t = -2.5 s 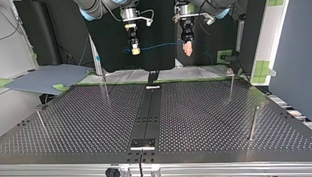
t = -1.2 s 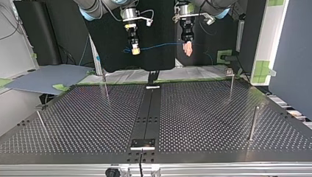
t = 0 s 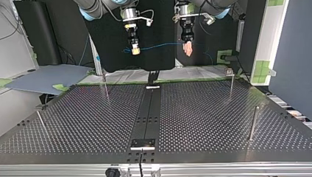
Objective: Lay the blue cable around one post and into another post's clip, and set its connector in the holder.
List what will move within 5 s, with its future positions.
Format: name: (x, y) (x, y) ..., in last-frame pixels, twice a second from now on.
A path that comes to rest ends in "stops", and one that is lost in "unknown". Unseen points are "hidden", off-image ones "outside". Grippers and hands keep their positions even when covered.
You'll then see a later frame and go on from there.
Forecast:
blue cable with connector: (169, 44) (169, 44) (169, 44) (168, 44) (168, 43) (168, 48) (170, 58) (174, 68) (179, 68) (187, 67) (194, 68)
robot's left gripper: (188, 48) (188, 48) (188, 48) (188, 48) (188, 48) (188, 55) (200, 60) (212, 69) (223, 69) (226, 64) (239, 65)
robot's right gripper: (136, 51) (136, 51) (136, 51) (134, 51) (134, 47) (135, 52) (132, 65) (130, 76) (134, 79) (138, 81) (143, 83)

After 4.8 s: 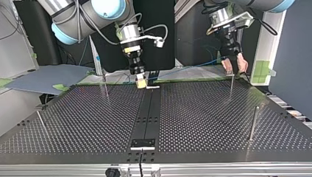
blue cable with connector: (191, 66) (199, 69) (208, 77) (217, 86) (223, 95) (224, 101) (218, 104) (213, 106) (206, 107) (199, 105) (195, 103)
robot's left gripper: (233, 63) (244, 68) (257, 80) (271, 97) (298, 114) (293, 124) (284, 122) (273, 119) (267, 115) (265, 115) (262, 115)
robot's right gripper: (141, 82) (146, 85) (152, 87) (161, 89) (164, 93) (162, 98) (158, 101) (152, 101) (135, 95) (116, 93) (98, 88)

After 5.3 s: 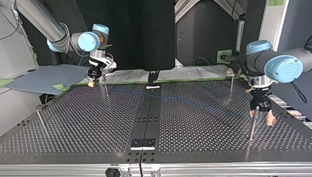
blue cable with connector: (193, 101) (193, 95) (192, 83) (188, 88) (191, 82) (196, 74) (195, 80) (195, 80) (195, 78) stops
robot's left gripper: (261, 115) (260, 116) (258, 116) (258, 116) (258, 116) (258, 116) (258, 116) (258, 116) (260, 115) (249, 109) (247, 106)
robot's right gripper: (94, 82) (90, 69) (85, 59) (76, 59) (81, 71) (96, 72) (91, 71) stops

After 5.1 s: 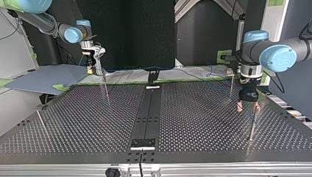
robot's left gripper: (247, 106) (246, 102) (249, 101) (254, 105) (262, 104) (263, 104) (268, 103) (276, 104) (262, 99) (257, 91) (271, 89)

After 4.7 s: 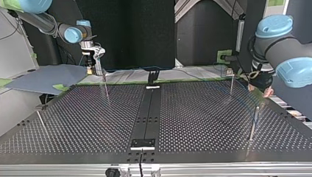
robot's left gripper: (260, 88) (282, 93) (303, 112) (271, 109) (273, 109) (269, 110) (267, 110) (264, 107) (263, 107) stops

